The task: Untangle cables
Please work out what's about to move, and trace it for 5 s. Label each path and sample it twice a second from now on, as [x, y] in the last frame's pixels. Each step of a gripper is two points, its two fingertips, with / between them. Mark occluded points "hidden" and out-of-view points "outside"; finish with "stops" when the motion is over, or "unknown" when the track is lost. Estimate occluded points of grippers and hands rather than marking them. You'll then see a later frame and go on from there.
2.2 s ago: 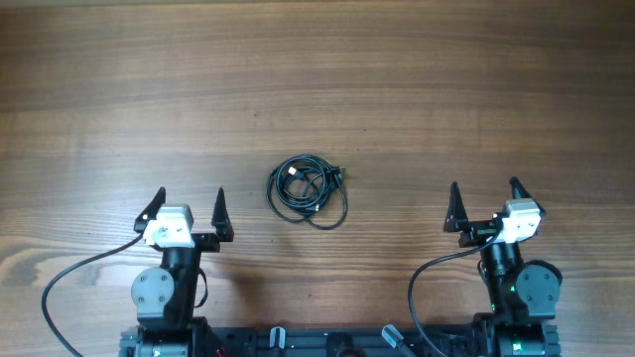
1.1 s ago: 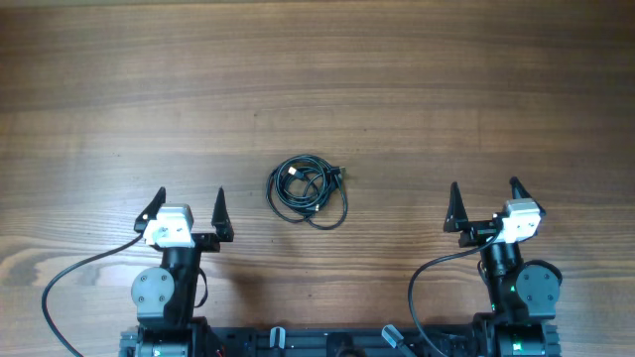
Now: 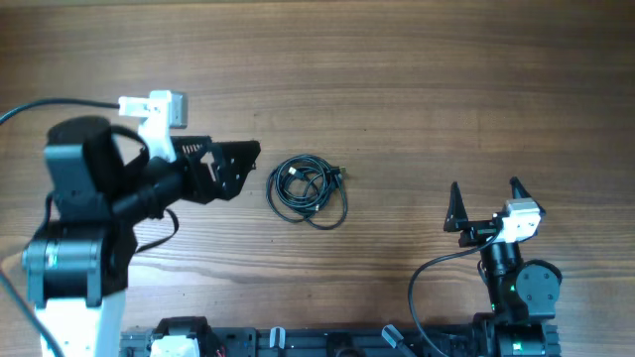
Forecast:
robot's left gripper: [212, 140]/[256, 145] [202, 148]/[254, 133] [234, 167]/[284, 150] [245, 178]/[294, 166] [237, 175]/[283, 161] [235, 190]/[281, 175] [245, 189]/[291, 176] [245, 189]/[291, 176] [246, 180]/[287, 167] [256, 191]/[288, 181] [257, 195]/[287, 185]

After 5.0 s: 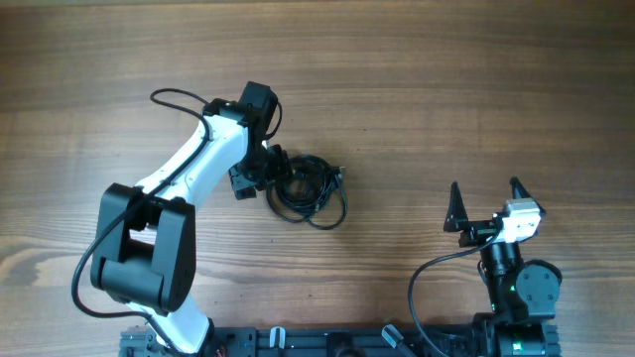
thin black cable: [307, 182] [307, 182] [307, 181] [307, 177] [308, 172] [316, 160] [326, 145] [334, 132] [338, 126] [340, 125] [348, 118]
thick black coiled cable: [306, 183] [306, 183] [306, 183] [306, 184] [306, 184] [310, 184] [315, 184] [319, 184] [319, 184] [319, 180] [327, 177]
black looped USB cable: [309, 197] [309, 197] [309, 197] [309, 197] [309, 197] [312, 197] [315, 196] [318, 195] [318, 195] [318, 191] [328, 187]
robot's left gripper: [257, 195]/[287, 185] [264, 193]/[286, 185] [280, 193]/[285, 191] [283, 181]/[283, 181] [283, 180]/[283, 180] [288, 169]/[288, 169] [308, 157]/[308, 157] [322, 130]/[322, 130] [329, 129]/[329, 129] [326, 133]/[333, 125] [289, 162]/[314, 137]
robot's right gripper: [455, 185]/[510, 180] [455, 185]/[510, 180] [455, 185]/[510, 180] [455, 185]/[510, 180] [455, 185]/[510, 180] [452, 203]/[476, 174] [421, 177]/[451, 176] [399, 185]/[426, 173] [346, 157]/[373, 139] [358, 122]/[359, 122] [387, 92]/[387, 91]

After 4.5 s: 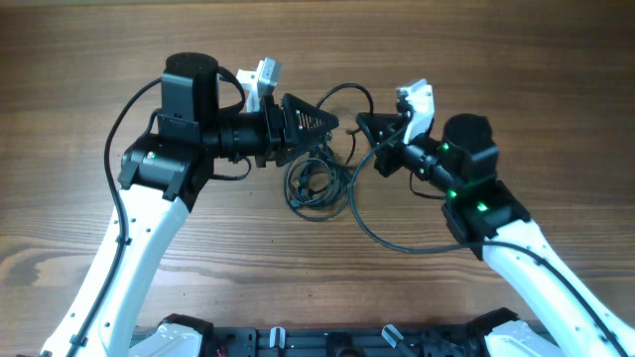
thin black cable: [340, 125] [349, 118] [357, 111] [356, 109] [354, 108] [349, 111] [341, 121] [335, 128] [335, 129] [340, 130] [346, 126]
thick black coiled cable: [319, 179] [327, 176] [336, 173] [340, 172] [345, 170] stops
black looped USB cable: [319, 190] [328, 187] [338, 184] [342, 189] [346, 194] stops
robot's left gripper: [325, 135]/[335, 123] [286, 164]/[312, 138] [267, 170]/[297, 144] [267, 168]/[297, 142] [269, 168]/[305, 146] [290, 172]/[334, 163] [302, 159]/[312, 158] [292, 145]/[317, 148] [318, 148]/[318, 148] [303, 143]/[307, 144] [296, 163]/[321, 138]
robot's right gripper: [360, 119]/[360, 118] [388, 90]/[388, 90] [382, 94]/[382, 94] [365, 93]/[366, 92] [379, 100]/[379, 100] [368, 105]/[368, 105] [357, 121]/[357, 121] [354, 129]/[354, 130] [350, 136]/[350, 136] [357, 131]/[357, 131] [364, 123]/[364, 123]

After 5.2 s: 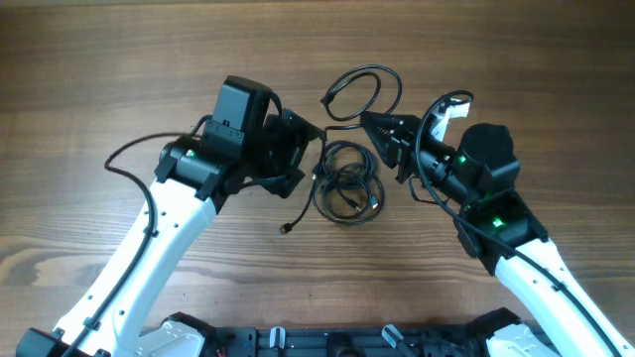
thin black cable: [346, 122] [335, 113] [345, 126] [336, 141] [316, 158] [304, 164] [302, 159] [307, 160] [321, 147] [319, 146] [289, 163]
robot's left gripper: [302, 171]/[321, 133] [319, 164]/[322, 118] [323, 141]/[323, 141] [312, 145]/[312, 144] [281, 161]/[281, 161] [270, 158]/[270, 158] [269, 147]/[269, 146] [282, 154]/[282, 153] [243, 163]/[243, 162] [208, 165]/[209, 164] [196, 167]/[196, 166]
robot's right gripper: [364, 117]/[364, 118] [355, 110]/[355, 110] [354, 115]/[354, 117] [344, 130]/[349, 147] [374, 106]/[378, 113] [357, 132]/[365, 141] [324, 163]/[333, 182] [334, 149]/[335, 150] [427, 67]/[427, 67] [468, 87]/[468, 87] [471, 87]/[473, 97]

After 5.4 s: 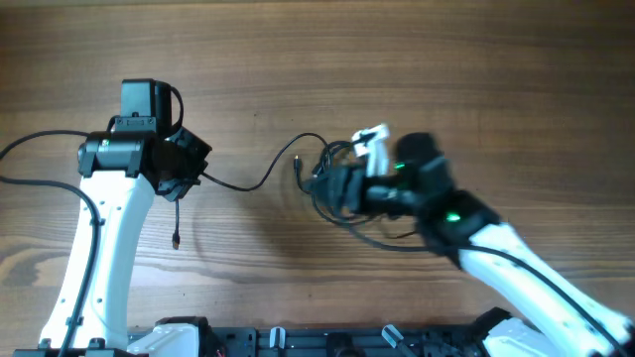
thin black cable: [266, 176] [273, 179] [280, 182] hidden hidden [532, 77] [496, 98] [487, 103] [490, 101] [525, 79] [581, 54]
robot's left gripper: [198, 167]/[198, 166] [217, 177]/[217, 176] [232, 177]/[232, 177] [217, 198]/[244, 153] stops
robot's right gripper: [305, 187]/[326, 191] [253, 222]/[275, 179] [260, 189]/[260, 188] [325, 93]/[326, 93] outside outside [548, 85]/[583, 117] [517, 147]/[547, 180] [530, 156]/[539, 168] [612, 42]/[613, 42] [577, 45]/[602, 73]

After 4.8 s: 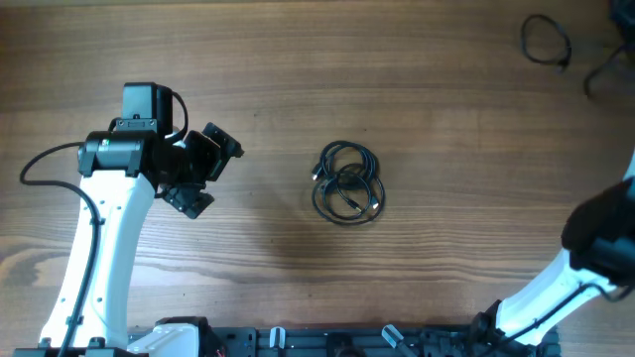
thin black cable: [575, 50] [589, 61] [586, 54] [582, 46] [586, 31] [580, 47] [541, 35] [543, 35] [536, 24] [527, 27] [508, 26]
robot's left gripper: [213, 197]/[241, 152] [213, 196]/[241, 151] [212, 195]/[240, 151] [212, 192]/[240, 148] [212, 192]/[239, 148] [212, 193]/[239, 148] [212, 192]/[239, 148] [209, 193]/[237, 149] [209, 193]/[237, 149] [208, 197]/[237, 153] [202, 211]/[241, 176]
robot's right gripper: [620, 5]/outside [582, 30]/[615, 57] [560, 57]/[606, 67] [594, 40]/[595, 40] outside outside [556, 36]/[603, 49] [561, 70]/[602, 88] [554, 31]/[589, 49] [592, 14]/outside [436, 91]/[468, 114]

